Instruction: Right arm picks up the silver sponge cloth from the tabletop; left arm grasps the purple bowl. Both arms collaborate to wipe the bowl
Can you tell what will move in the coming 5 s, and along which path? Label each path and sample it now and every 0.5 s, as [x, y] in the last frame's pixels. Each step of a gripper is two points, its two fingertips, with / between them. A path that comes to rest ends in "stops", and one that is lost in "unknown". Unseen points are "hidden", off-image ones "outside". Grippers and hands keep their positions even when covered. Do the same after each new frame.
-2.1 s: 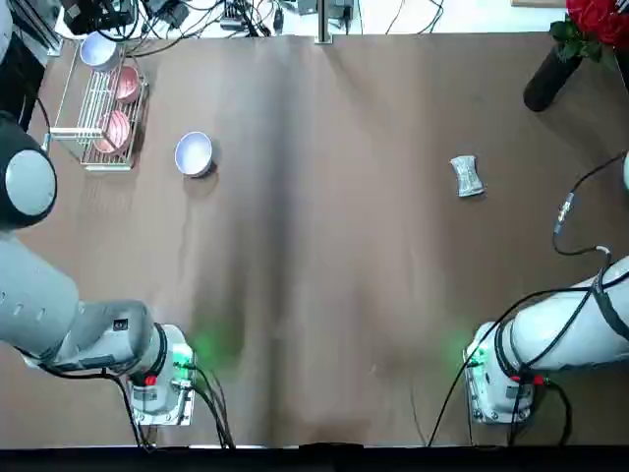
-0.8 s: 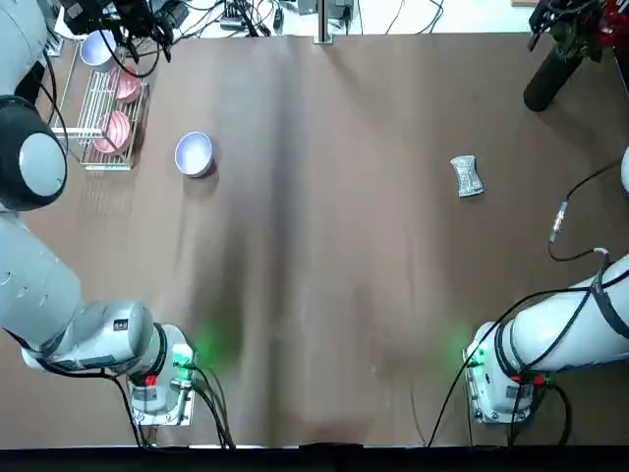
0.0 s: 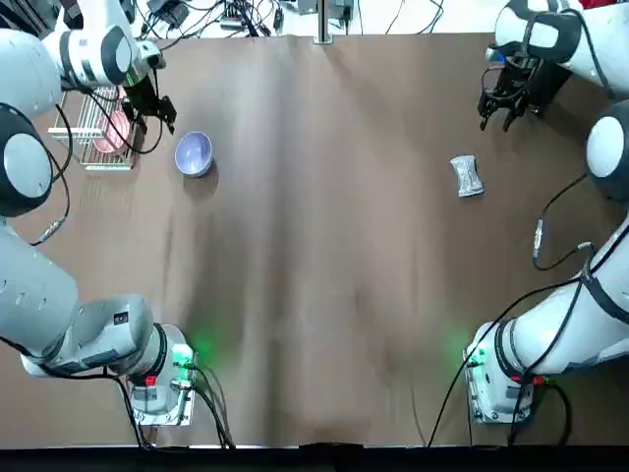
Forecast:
purple bowl: [195, 154] [195, 154] [195, 154] [194, 155] [199, 154] [220, 150] [259, 145] [299, 141] [324, 143] [335, 151] [346, 158]
silver sponge cloth: [467, 176] [467, 176] [467, 176] [467, 177] [468, 177] [467, 167] [463, 138] [458, 110] [437, 105] [402, 122] [366, 139]
left gripper: [144, 134]/[173, 133] [157, 153]/[183, 152] [167, 162]/[184, 161] [174, 164]/[182, 163] [182, 159]/[186, 158] [201, 153]/[205, 152] [240, 151]/[244, 149] [279, 148]/[283, 146] [305, 151]/[309, 149] [318, 158]/[322, 156] [330, 166]/[334, 164]
right gripper: [483, 130]/[505, 131] [473, 150]/[490, 151] [466, 163]/[483, 164] [462, 172]/[477, 172] [463, 175]/[473, 175] [465, 165]/[469, 166] [461, 137]/[466, 137] [457, 108]/[462, 109] [436, 103]/[441, 104] [400, 119]/[405, 121] [365, 136]/[369, 137]

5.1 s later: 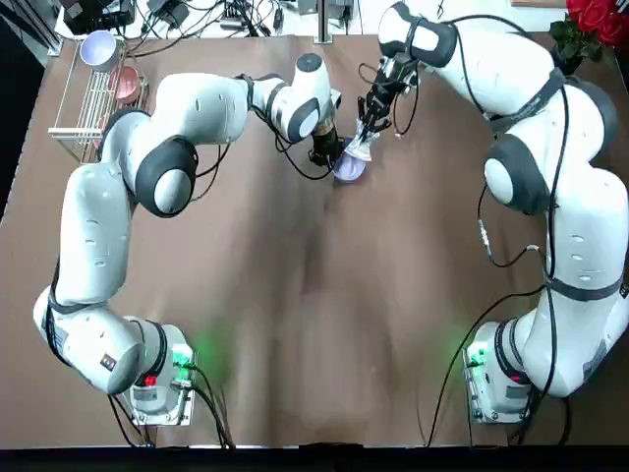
purple bowl: [348, 159] [348, 159] [348, 159] [348, 160] [349, 161] [349, 160] [349, 159] [348, 160] [339, 154] [310, 140] [282, 125]
silver sponge cloth: [362, 142] [355, 154] [350, 164] [349, 166] [349, 167] [349, 166] [350, 164] [353, 163] [372, 154] [414, 146] [456, 139]
left gripper: [332, 167]/[336, 165] [332, 168]/[336, 166] [332, 168]/[336, 166] [333, 169]/[337, 167] [333, 169]/[337, 167] [333, 168]/[337, 166] [332, 167]/[336, 165] [333, 168]/[336, 166] [323, 162]/[327, 160] [293, 145]/[297, 143] [264, 129]/[268, 127]
right gripper: [360, 138]/[365, 140] [353, 153]/[358, 154] [347, 166]/[352, 167] [347, 167]/[351, 169] [346, 169]/[351, 170] [346, 167]/[351, 168] [348, 164]/[352, 166] [351, 163]/[356, 165] [368, 153]/[373, 154] [411, 145]/[415, 147] [453, 138]/[458, 140]

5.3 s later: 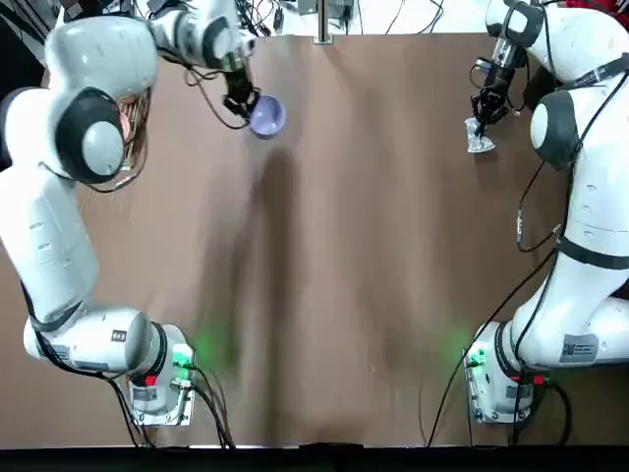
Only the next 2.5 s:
purple bowl: [266, 117] [225, 121] [203, 134] stops
left gripper: [248, 120]/[252, 118] [207, 123]/[211, 122] [186, 135]/[190, 134] [181, 140]/[194, 137] [156, 87]/[184, 84] [128, 39]/[162, 33]
right gripper: [476, 135]/[481, 136] [473, 128]/[485, 132] [480, 76]/[506, 85] outside outside outside

